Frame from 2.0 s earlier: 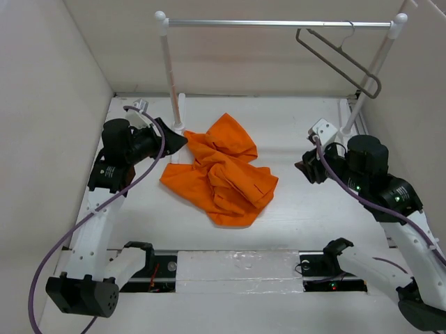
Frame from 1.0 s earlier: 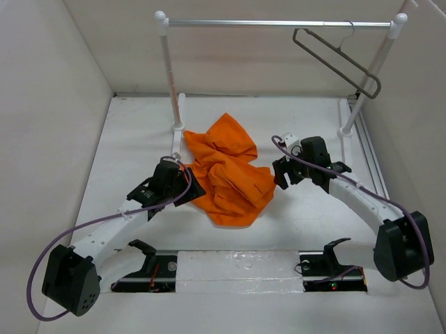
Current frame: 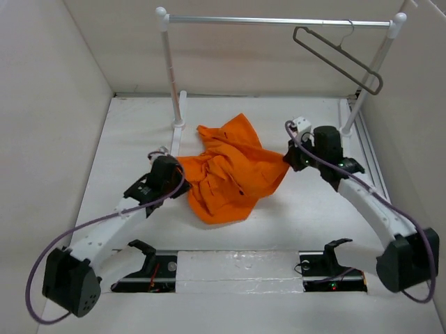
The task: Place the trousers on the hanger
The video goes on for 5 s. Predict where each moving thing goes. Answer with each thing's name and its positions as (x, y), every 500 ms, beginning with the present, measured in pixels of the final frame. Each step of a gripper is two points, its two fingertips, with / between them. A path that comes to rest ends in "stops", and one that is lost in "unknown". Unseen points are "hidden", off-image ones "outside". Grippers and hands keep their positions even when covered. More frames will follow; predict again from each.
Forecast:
orange trousers: (230, 171) (241, 164) (241, 188) (238, 188) (240, 185) (260, 183) (261, 183) (261, 183) (256, 180) (256, 178) (251, 184)
robot's left gripper: (189, 185)/(190, 184) (160, 148)/(162, 147) (182, 194)/(200, 187) (164, 168)/(184, 158) (179, 165)/(195, 158) (169, 172)/(190, 161) (169, 157)/(178, 152) (122, 105)/(134, 96) (129, 114)/(141, 106) (119, 102)/(133, 93) (113, 120)/(131, 107)
robot's right gripper: (284, 158)/(284, 158) (340, 122)/(341, 122) (288, 168)/(288, 168) (284, 215)/(302, 212) (303, 202)/(303, 202) (328, 180)/(341, 181) (255, 194)/(258, 190) (165, 200)/(168, 180) (172, 193)/(172, 193) (182, 121)/(182, 121) (183, 224)/(184, 208)

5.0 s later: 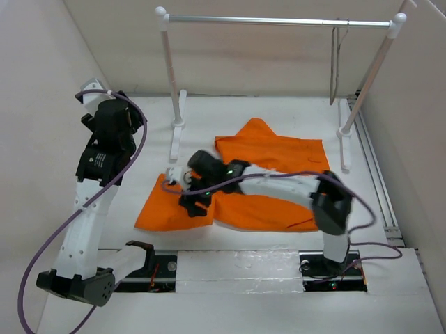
orange trousers: (251, 185) (251, 185) (249, 185) (245, 185) (244, 185) (252, 187) (255, 190) (255, 190) (255, 190) (245, 187) (236, 197)
robot's left gripper: (114, 123)/(134, 111) (157, 179)/(175, 170) (165, 186)/(169, 184) (127, 169)/(128, 167) (125, 165)/(140, 152) (183, 145)/(198, 137) (204, 146)/(214, 141) (170, 123)/(173, 121) (156, 135)/(164, 129) (155, 139)/(167, 131) (183, 139)/(197, 133)
robot's right gripper: (189, 214)/(191, 200) (267, 188)/(277, 180) (309, 188)/(324, 185) (318, 194)/(336, 196) (319, 198)/(330, 201) (346, 194)/(351, 196) (275, 169)/(275, 169) (220, 153)/(230, 139) (239, 151)/(240, 150) (248, 128)/(248, 128) (299, 163)/(299, 163)

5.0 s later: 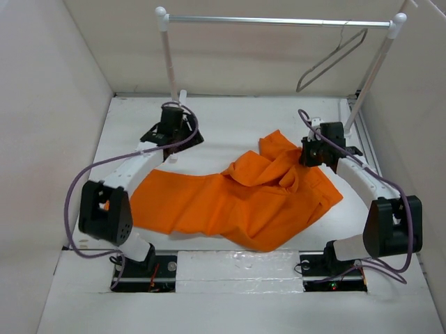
orange trousers: (236, 198) (236, 198) (235, 197) (234, 194) (231, 192) (228, 190) (230, 191) (229, 191) (227, 190) (232, 191) (246, 188)
robot's left gripper: (189, 145)/(203, 139) (222, 172)/(237, 167) (233, 164)/(234, 163) (209, 128)/(211, 127) (142, 109)/(144, 108) (119, 133)/(121, 131) (121, 136)/(134, 123) (216, 144)/(218, 143) (230, 172)/(238, 172) (224, 167)/(235, 166) (186, 158)/(203, 152)
robot's right gripper: (300, 160)/(300, 160) (297, 162)/(305, 160) (314, 177)/(331, 176) (316, 188)/(332, 190) (327, 191)/(345, 195) (344, 191)/(344, 191) (335, 188)/(351, 191) (307, 155)/(319, 154) (300, 158)/(309, 157) (320, 158)/(320, 158) (350, 149)/(363, 152)

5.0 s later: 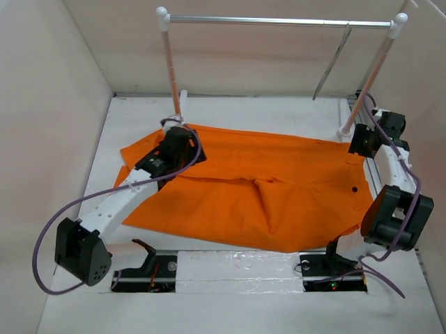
robot's left gripper: (186, 158)/(203, 152) (135, 171)/(140, 166) (131, 177)/(138, 166) (124, 155)/(130, 146) (121, 139)/(122, 138) (111, 128)/(116, 122) (105, 191)/(111, 181) (108, 219)/(110, 205) (114, 222)/(115, 208) (118, 219)/(118, 217) (108, 194)/(109, 192)
robot's right gripper: (350, 149)/(363, 152) (264, 185)/(267, 182) (249, 207)/(253, 201) (250, 207)/(254, 201) (252, 203)/(257, 198) (258, 195)/(258, 195) (254, 203)/(254, 203) (256, 206)/(257, 203) (261, 191)/(262, 188) (273, 171)/(275, 169) (280, 179)/(282, 177)

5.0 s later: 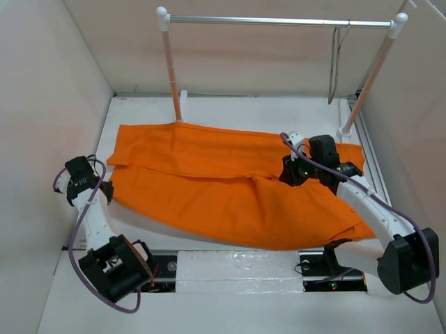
orange trousers: (245, 184) (246, 184) (248, 184) (250, 184) (249, 177) (249, 177) (249, 177) (247, 172) (242, 163) (237, 156) (234, 152)
robot's left gripper: (109, 197)/(110, 195) (103, 180)/(104, 178) (129, 170)/(131, 168) (139, 166)/(141, 165) (143, 166)/(145, 165) (136, 167)/(138, 166) (134, 168)/(136, 167) (119, 162)/(121, 160) (111, 163)/(113, 162) (107, 131)/(108, 130) (108, 117)/(117, 109)
robot's right gripper: (279, 178)/(281, 176) (286, 186)/(292, 182) (319, 184)/(326, 185) (330, 195)/(330, 195) (329, 169)/(336, 171) (369, 213)/(378, 223) (367, 212)/(372, 217) (387, 191)/(387, 191) (383, 161)/(383, 161) (364, 133)/(364, 133) (358, 131)/(370, 136)

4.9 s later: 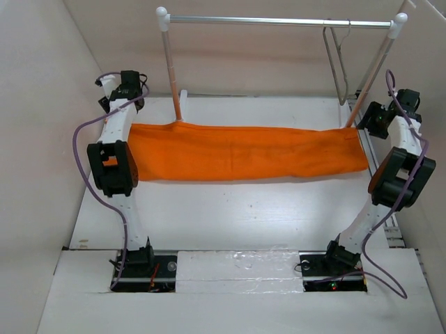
orange trousers: (234, 152) (234, 152) (234, 152) (234, 152) (234, 152) (235, 158) (235, 171) stops
robot's left gripper: (112, 121)/(119, 116) (119, 159)/(131, 148) (142, 180)/(156, 168) (146, 169)/(147, 167) (143, 164)/(145, 163) (141, 166)/(143, 165) (118, 190)/(131, 175) (111, 152)/(123, 138) (115, 145)/(128, 133) (119, 142)/(123, 138) (116, 142)/(117, 141)
robot's right gripper: (358, 128)/(369, 133) (318, 149)/(323, 150) (307, 176)/(320, 180) (313, 172)/(313, 172) (315, 173)/(315, 173) (316, 185)/(316, 185) (319, 203)/(325, 205) (303, 164)/(303, 164) (221, 155)/(224, 149) (203, 150)/(206, 143) (205, 154)/(208, 150)

